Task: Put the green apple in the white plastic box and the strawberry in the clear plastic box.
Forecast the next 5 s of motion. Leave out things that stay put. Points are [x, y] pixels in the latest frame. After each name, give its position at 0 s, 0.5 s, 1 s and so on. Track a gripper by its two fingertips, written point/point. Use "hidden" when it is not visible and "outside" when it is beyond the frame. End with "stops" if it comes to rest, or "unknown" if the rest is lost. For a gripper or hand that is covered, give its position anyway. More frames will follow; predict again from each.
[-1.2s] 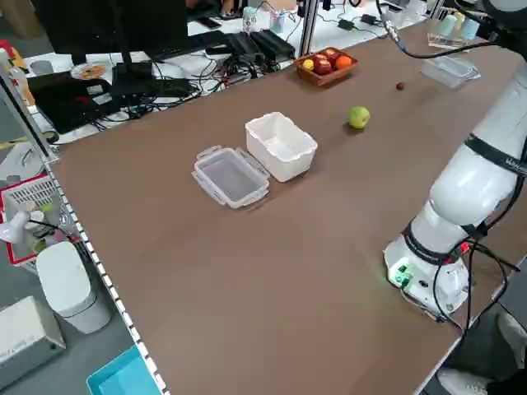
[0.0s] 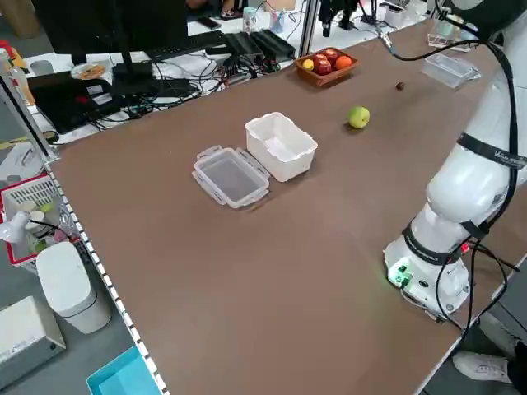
green apple: [358, 117] [358, 117] [358, 117] [358, 115] [357, 108] [356, 100] [342, 98] [310, 106] [278, 113] [282, 126] [282, 135]
left gripper: [326, 36]/[344, 28] [335, 61]/[352, 53] [344, 87]/[359, 77] [351, 107]/[364, 97] [351, 104]/[363, 94] [350, 102]/[361, 92] [338, 104]/[347, 93] [307, 112]/[315, 101] [276, 119]/[282, 108] [280, 127]/[290, 116] [278, 96]/[292, 88]
right gripper: outside outside outside [398, 83]/[403, 87] [397, 84]/[402, 88] [396, 86]/[401, 89] [396, 86]/[401, 89] [398, 86]/[403, 88] [399, 86]/[405, 86] [417, 62]/[423, 63] [432, 58]/[437, 59]

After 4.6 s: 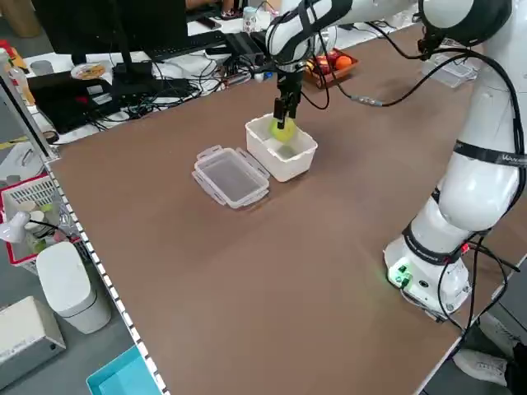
green apple: [283, 129] [281, 137] [279, 145] stops
left gripper: [281, 128]/[291, 118] [277, 88]/[293, 81] [274, 49]/[294, 44] outside outside outside outside outside outside outside outside
right gripper: [421, 58]/[427, 58] [435, 58]/[440, 59] [450, 58]/[454, 60] [447, 62]/[451, 64] [445, 65]/[449, 67] [444, 65]/[449, 66] [447, 59]/[453, 58] outside outside outside outside

